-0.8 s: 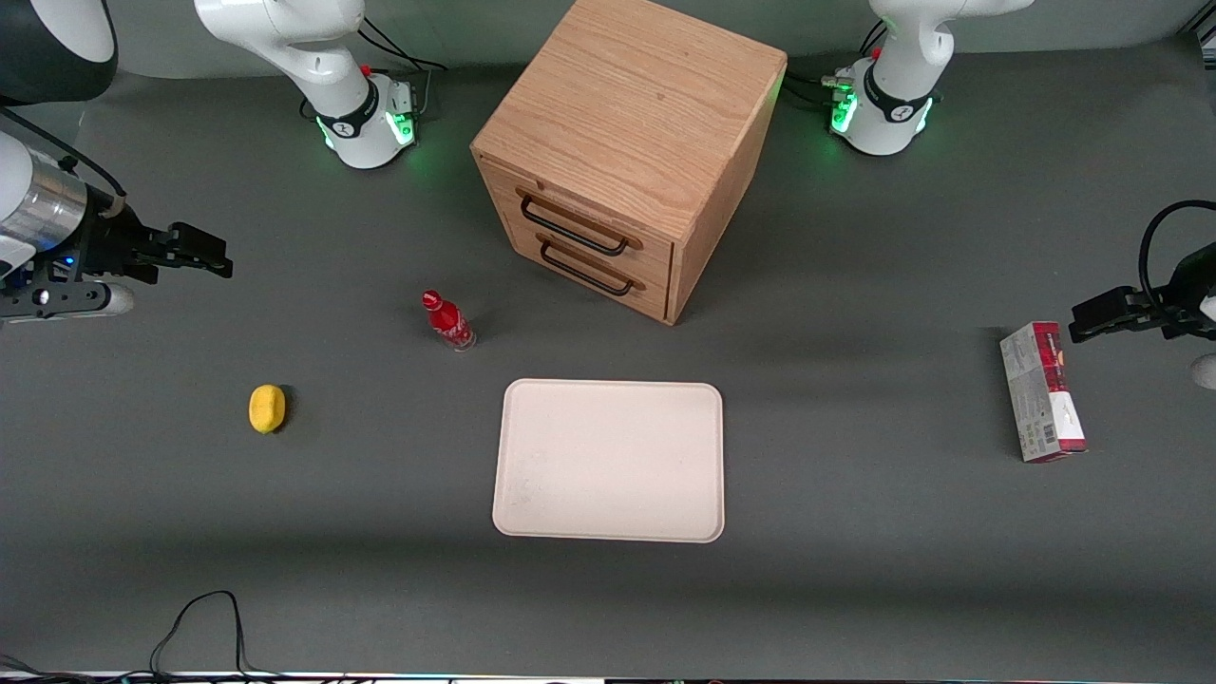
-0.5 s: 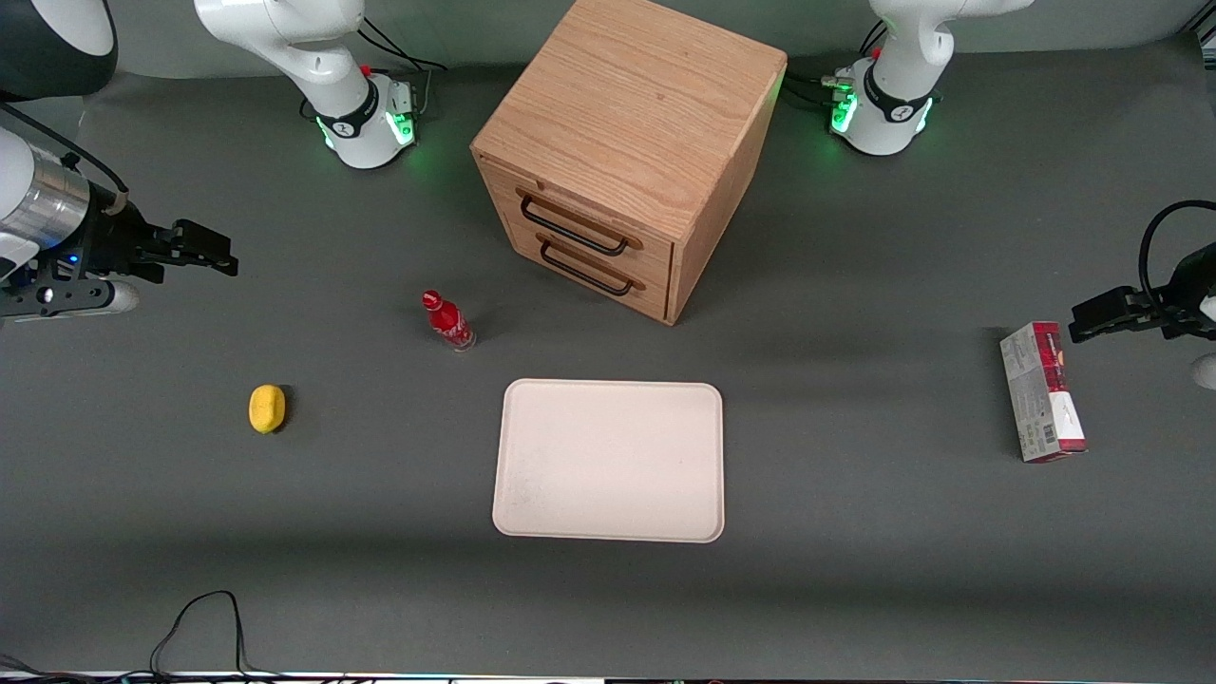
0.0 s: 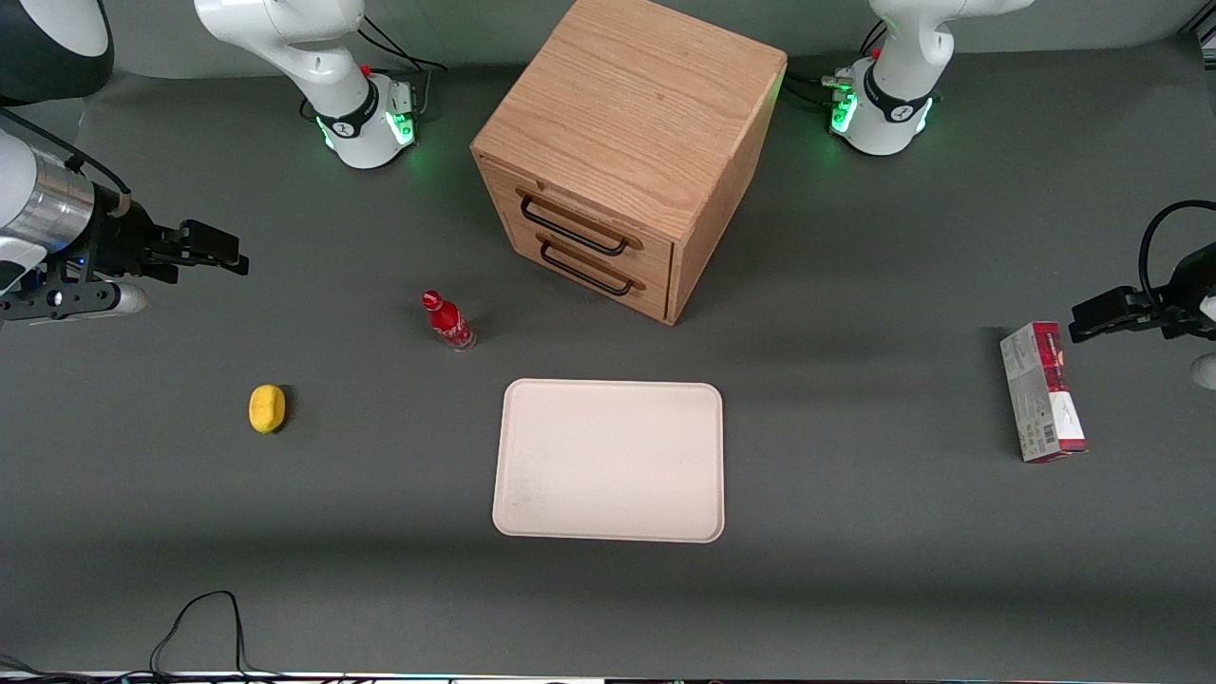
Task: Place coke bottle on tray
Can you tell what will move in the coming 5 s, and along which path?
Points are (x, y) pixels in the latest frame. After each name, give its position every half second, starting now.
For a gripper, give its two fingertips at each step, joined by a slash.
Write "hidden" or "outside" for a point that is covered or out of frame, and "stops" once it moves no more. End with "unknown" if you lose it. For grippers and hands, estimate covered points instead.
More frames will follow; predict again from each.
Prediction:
red coke bottle: (448, 321) (448, 321) (448, 321) (448, 321) (448, 321) (448, 321) (448, 321) (451, 322) (451, 331) (424, 331) (435, 378)
gripper: (180, 275)/(244, 268) (201, 273)/(266, 264) (288, 242)/(356, 234) (321, 250)/(386, 244) (389, 309)/(445, 305) (408, 305)/(459, 301) (413, 303)/(461, 298) (429, 305)/(447, 303) (428, 310)/(446, 308) (392, 309)/(413, 308) (397, 351)/(419, 353)

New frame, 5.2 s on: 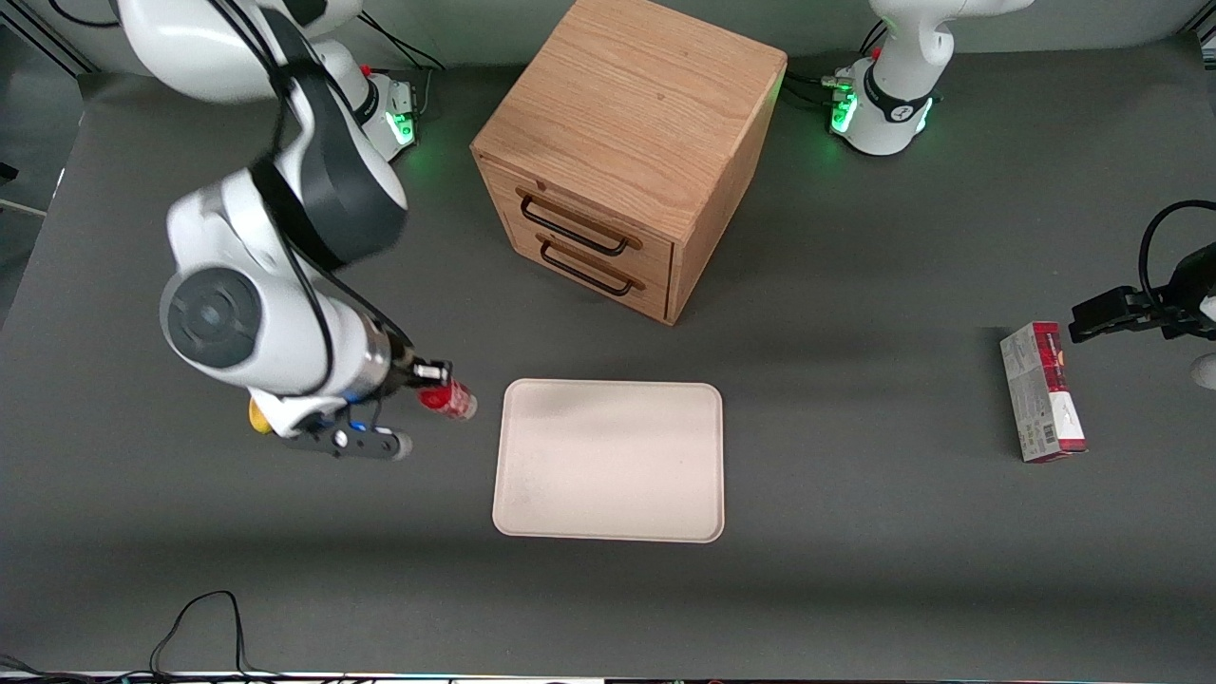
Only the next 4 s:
red coke bottle: (443, 397) (498, 474) (519, 486) (519, 486) (529, 483) stops
gripper: (416, 379)/(438, 382) (474, 456)/(494, 461) (497, 464)/(516, 468) (497, 464)/(517, 469) (477, 460)/(532, 473) (451, 446)/(509, 456) (318, 385)/(381, 386) (235, 287)/(296, 281) (225, 271)/(288, 265)

